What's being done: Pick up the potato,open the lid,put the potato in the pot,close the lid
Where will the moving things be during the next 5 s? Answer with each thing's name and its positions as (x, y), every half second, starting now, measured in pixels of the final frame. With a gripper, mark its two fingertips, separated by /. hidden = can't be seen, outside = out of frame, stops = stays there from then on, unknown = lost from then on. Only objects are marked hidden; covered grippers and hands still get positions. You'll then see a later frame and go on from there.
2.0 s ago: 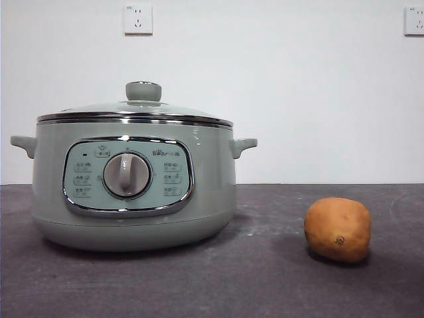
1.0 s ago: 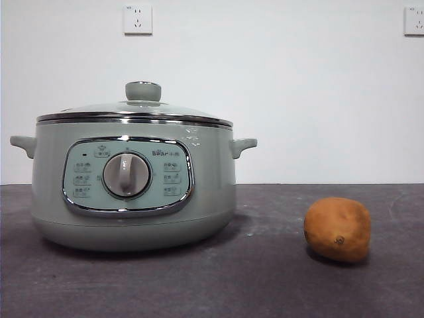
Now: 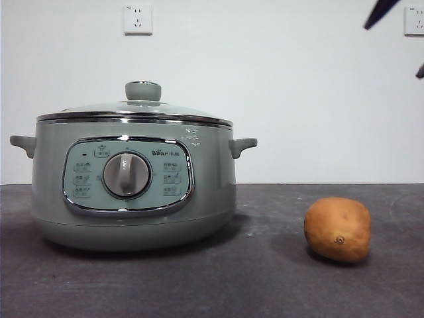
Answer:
orange-brown potato: (337, 229) (337, 229) (336, 230) (347, 171) (391, 95) (407, 91) (398, 88) (320, 76) (177, 61) hidden hidden
glass pot lid with knob: (135, 109) (135, 109) (135, 109) (135, 109) (135, 109) (135, 109) (126, 86) (111, 37) hidden hidden hidden
left gripper: outside outside outside (9, 23)/(13, 20) (75, 40)/(86, 35) (126, 96)/(161, 87) (117, 74)/(153, 70) (98, 18)/(136, 13) outside outside outside
right gripper: (366, 28)/(417, 77) (294, 151)/(383, 174) (299, 206)/(370, 215) (310, 166)/(377, 169) (348, 93)/(414, 91) (364, 91)/(423, 88) (356, 87)/(419, 85) (283, 70)/(345, 76) (150, 57)/(198, 75) (129, 148)/(172, 161) (124, 154)/(173, 166)

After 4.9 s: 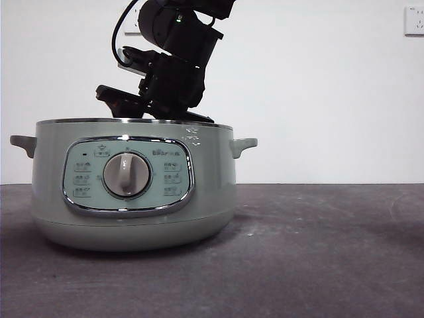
glass pot lid with knob: hidden hidden (130, 89) (138, 101) (138, 110) (133, 109) stops
left gripper: outside outside (122, 70)/(158, 69) (129, 87)/(163, 84) (129, 99)/(163, 97) (124, 101)/(163, 98) outside outside outside outside outside
right gripper: (125, 158)/(171, 169) (123, 137)/(182, 156) outside outside outside outside outside outside outside (358, 48)/(363, 53) (365, 63)/(371, 68)

